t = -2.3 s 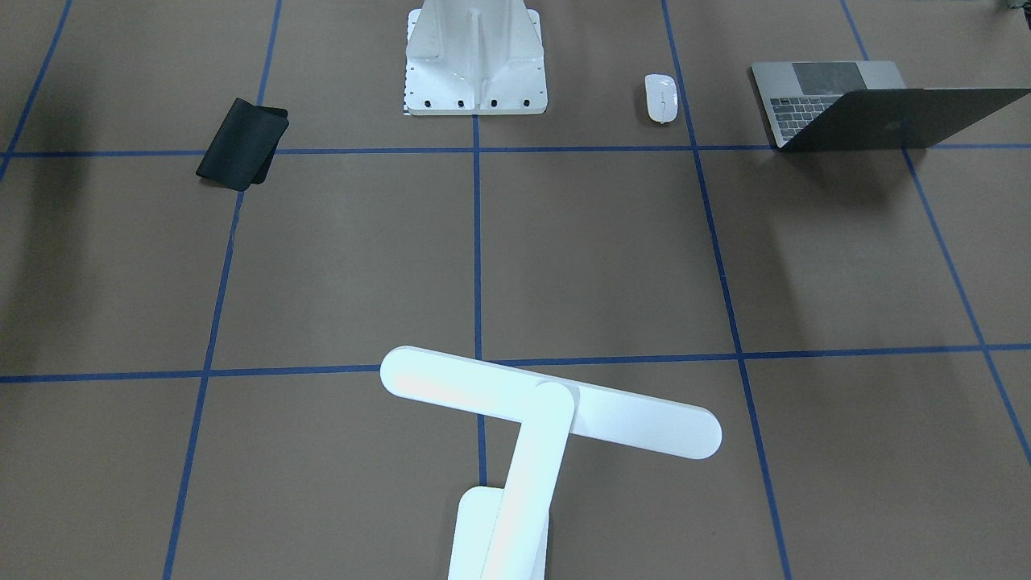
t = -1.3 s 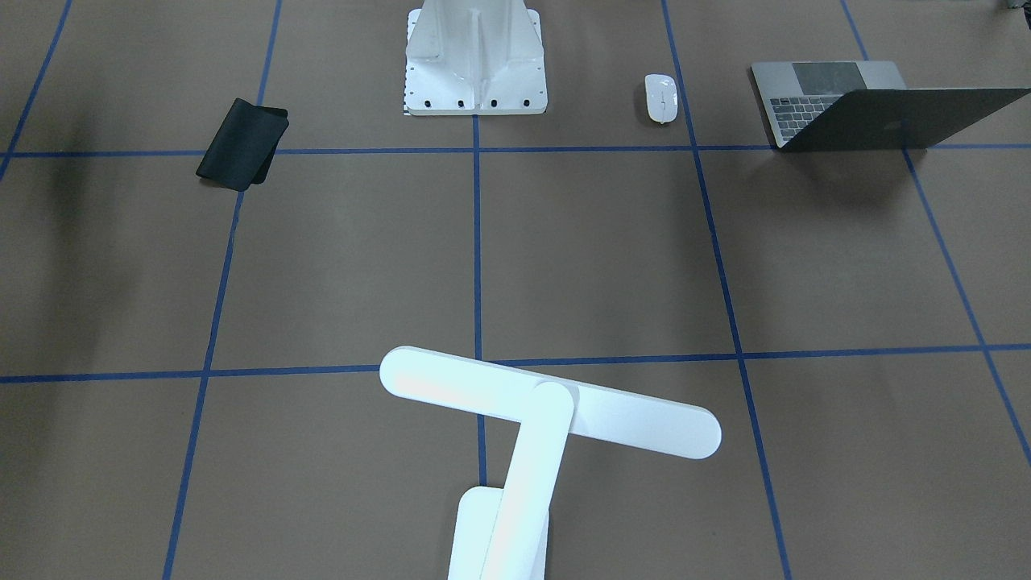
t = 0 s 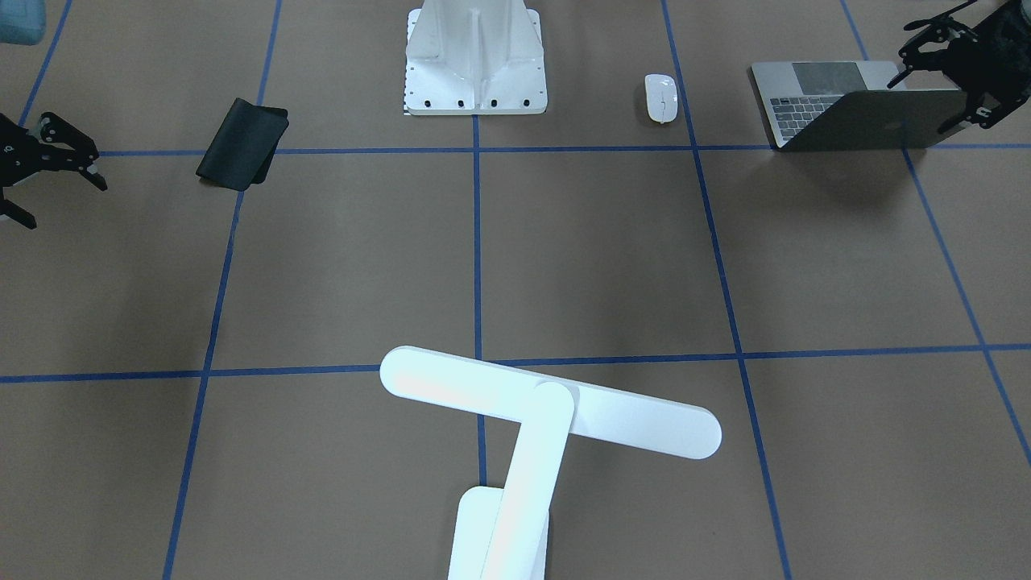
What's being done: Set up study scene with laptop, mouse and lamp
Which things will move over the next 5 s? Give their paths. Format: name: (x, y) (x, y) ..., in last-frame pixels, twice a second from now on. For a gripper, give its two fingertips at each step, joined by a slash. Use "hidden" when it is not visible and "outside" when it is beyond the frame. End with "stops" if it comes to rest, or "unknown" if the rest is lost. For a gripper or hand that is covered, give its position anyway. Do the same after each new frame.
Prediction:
robot's left gripper: (928, 126)/(885, 83) (901, 120)/(864, 75) (876, 119)/(846, 72) (879, 121)/(856, 72) (877, 122)/(864, 79) (879, 112)/(873, 83) (878, 103)/(876, 91) (881, 95)/(879, 90) (889, 91)/(889, 88) (891, 90)/(890, 88) (899, 90)/(899, 87)

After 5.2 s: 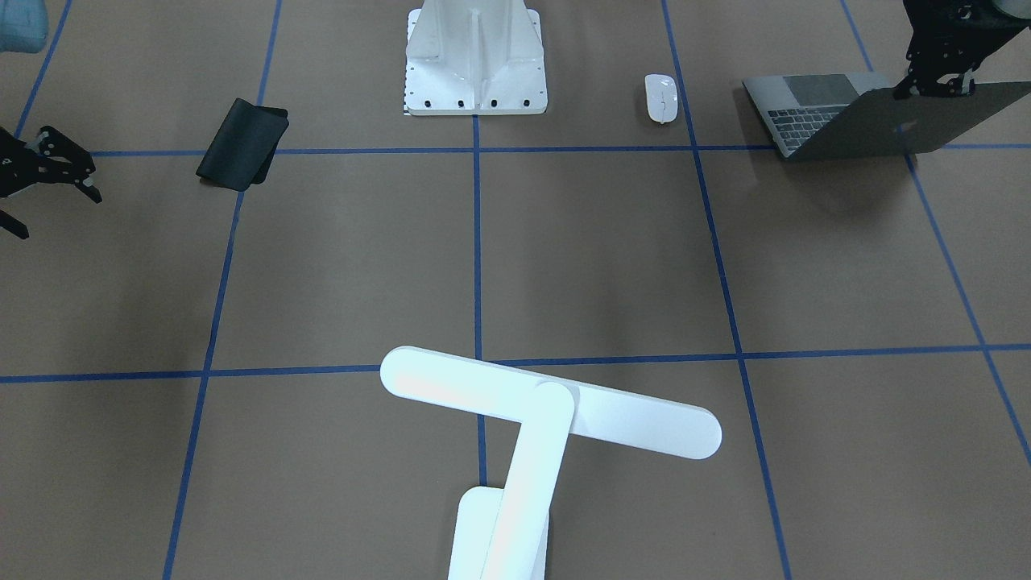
grey laptop: (868, 116) (865, 145) (828, 173) (773, 202) (719, 230) (689, 255) (670, 278) (651, 302) (646, 309) stops
robot's left gripper: (899, 96)/(899, 94) (891, 119)/(890, 116) (861, 150)/(860, 148) (808, 196)/(807, 193) (717, 199)/(717, 196) (655, 219)/(655, 216) (638, 250)/(638, 247) (603, 278)/(602, 276) (593, 288)/(593, 285) (592, 290)/(591, 287) (585, 298)/(585, 294)
robot's right gripper: (96, 199)/(28, 232) (88, 199)/(19, 230) (69, 203)/outside (39, 203)/outside (21, 209)/outside (15, 210)/outside stops

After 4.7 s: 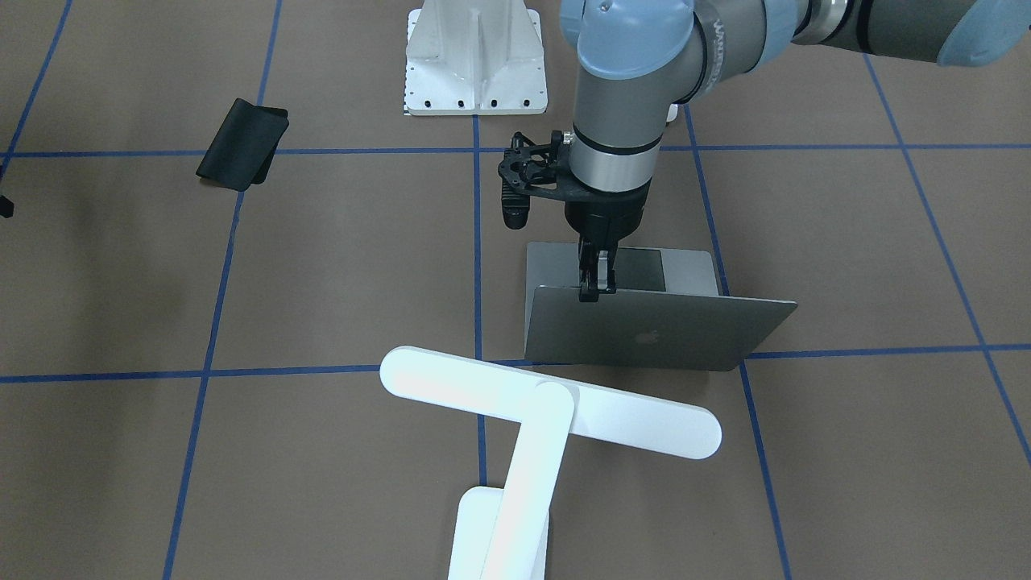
robot's left gripper: (589, 295)/(589, 291) (585, 300)/(584, 291) (596, 301)/(594, 264) (657, 253)/(637, 200) (731, 154)/(679, 116) (724, 113)/(666, 94) (703, 112)/(648, 95) (693, 111)/(638, 94) stops
robot's right gripper: (7, 212)/outside (8, 212)/outside (14, 208)/outside (95, 184)/(33, 198) (213, 142)/(155, 150) (235, 123)/(181, 131) (223, 124)/(171, 130) (234, 137)/(183, 141) (239, 137)/(189, 140) (242, 134)/(194, 137) (239, 136)/(200, 139)

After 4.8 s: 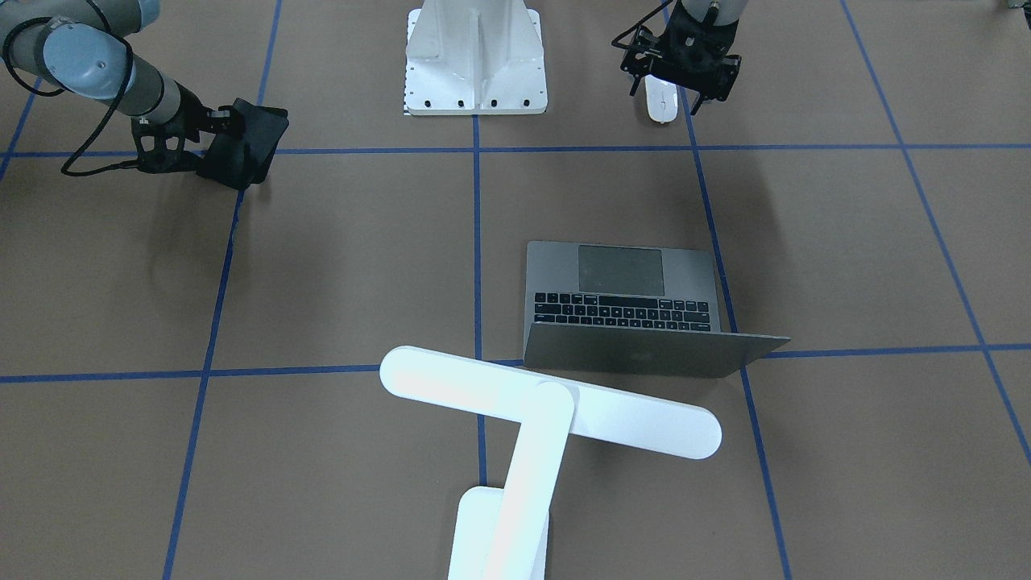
robot's right gripper: (239, 135)/(200, 138) (235, 138)/(200, 140) (228, 141)/(204, 142) (219, 142)/(211, 143) (218, 141)/(212, 141) (224, 142)/(198, 142) (225, 143)/(189, 143) (220, 144)/(200, 144) (214, 144)/(206, 144) (217, 152)/(194, 152) (224, 163)/(188, 163)

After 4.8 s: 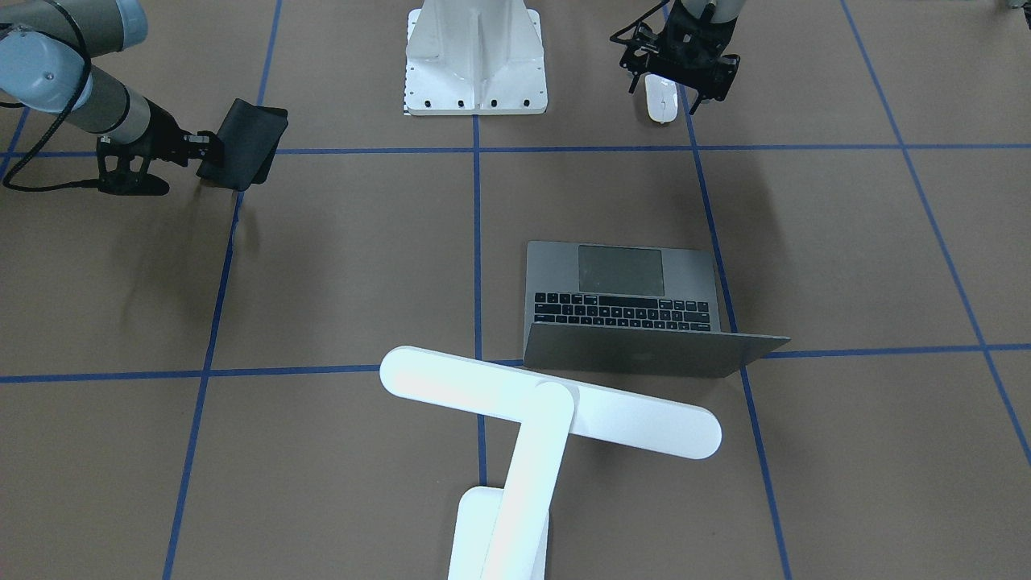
black mouse pad: (243, 143) (243, 143) (243, 143) (243, 143) (243, 143) (243, 143) (243, 143) (243, 143) (247, 142) (251, 143) (258, 167)
robot's right gripper: (220, 162)/(188, 161) (227, 164)/(191, 165) (225, 167)/(189, 167) (231, 173)/(197, 172) (229, 172)/(195, 172) (227, 170)/(194, 169) (230, 166)/(197, 166) (230, 165)/(204, 164) (222, 162)/(217, 162) (223, 160)/(221, 160) (222, 171)/(221, 172)

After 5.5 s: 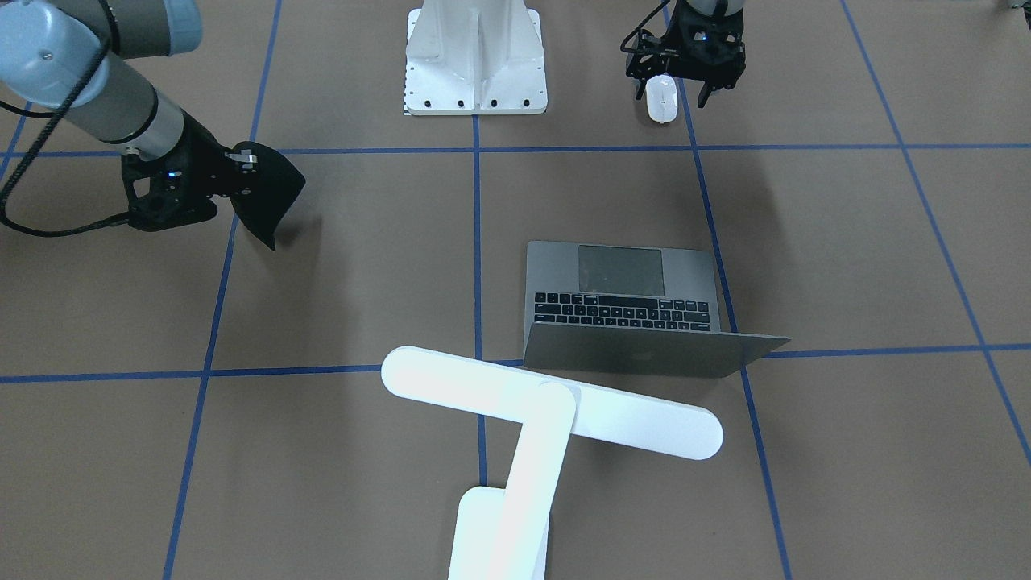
black mouse pad: (266, 192) (292, 194) (319, 197) (346, 215) (375, 271) (403, 327) (422, 362) stops
robot's left gripper: (698, 104)/(641, 97) (691, 98)/(637, 97) (710, 109)/(659, 108) (707, 125)/(657, 125) (706, 127)/(656, 127) (708, 130)/(658, 130) (708, 131)/(659, 131) (705, 117)/(657, 116) (699, 99)/(653, 95) (691, 95)/(646, 91) (682, 91)/(638, 86)
robot's right gripper: (253, 200)/(250, 200) (325, 216)/(322, 216) (343, 215)/(340, 215) (336, 198)/(329, 198) (360, 196)/(307, 202) (382, 198)/(297, 209) (370, 215)/(287, 230) (337, 183)/(256, 204) (319, 186)/(238, 211) stops

